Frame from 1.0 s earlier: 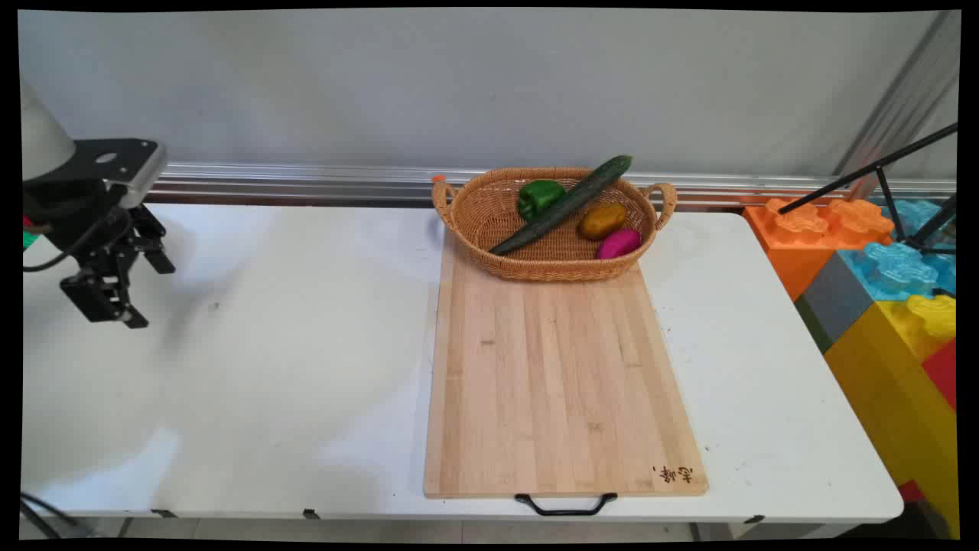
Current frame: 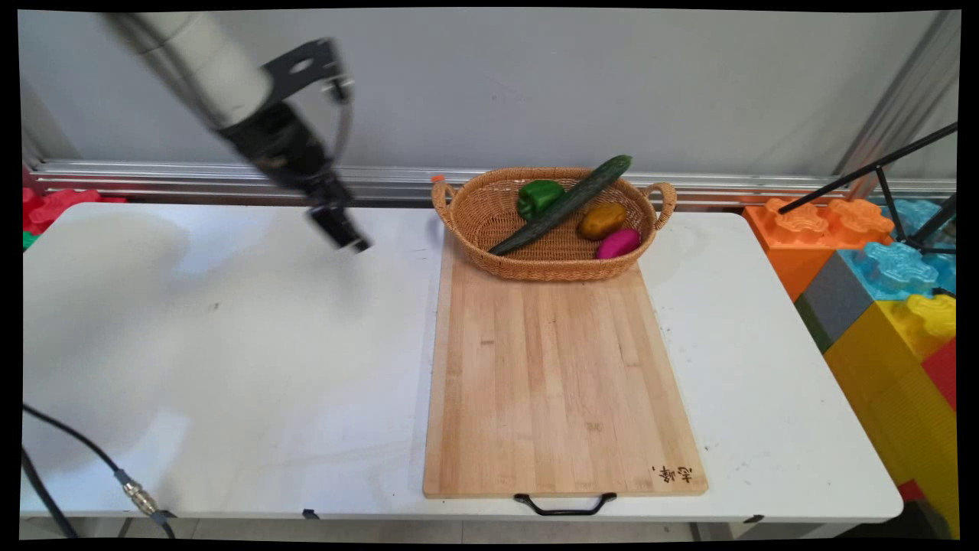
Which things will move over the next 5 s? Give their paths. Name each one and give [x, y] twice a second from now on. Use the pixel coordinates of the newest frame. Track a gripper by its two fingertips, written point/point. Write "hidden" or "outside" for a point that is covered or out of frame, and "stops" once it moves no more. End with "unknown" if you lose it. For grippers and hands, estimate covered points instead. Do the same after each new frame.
green cucumber: [566, 205] [566, 205] [566, 205] [566, 205] [566, 205] [568, 201] [583, 176] [608, 153] [620, 213] [590, 269] [551, 303]
black robot gripper: [364, 248]/[343, 245] [446, 238]/[430, 232] [528, 228]/[517, 219] [549, 240]/[534, 223] [554, 239]/[537, 222] [550, 229]/[542, 218] [562, 201]/[554, 188] [571, 183]/[563, 171] [564, 234]/[558, 220] [528, 280]/[527, 263] [496, 310]/[498, 293]

